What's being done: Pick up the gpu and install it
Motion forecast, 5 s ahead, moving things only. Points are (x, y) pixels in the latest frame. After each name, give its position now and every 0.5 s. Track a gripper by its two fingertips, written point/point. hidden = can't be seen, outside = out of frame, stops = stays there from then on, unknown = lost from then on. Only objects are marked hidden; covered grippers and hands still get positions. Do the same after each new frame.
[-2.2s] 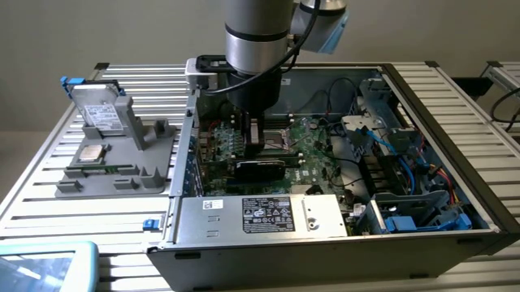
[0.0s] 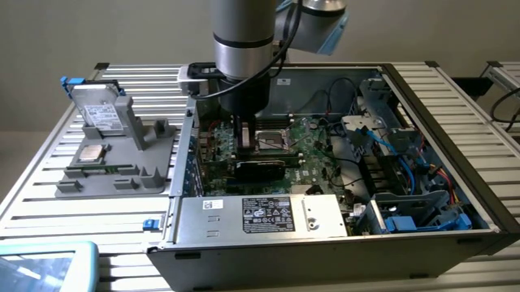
gripper: (243, 155)/(243, 155) (243, 158)/(243, 158) (243, 160)/(243, 160) (242, 160)/(242, 160) (242, 155)/(242, 155) (244, 154)/(244, 154) (245, 154)/(245, 154) (253, 153)/(253, 154) (256, 154)/(256, 154) (256, 157)/(256, 157) (256, 159)/(256, 159)

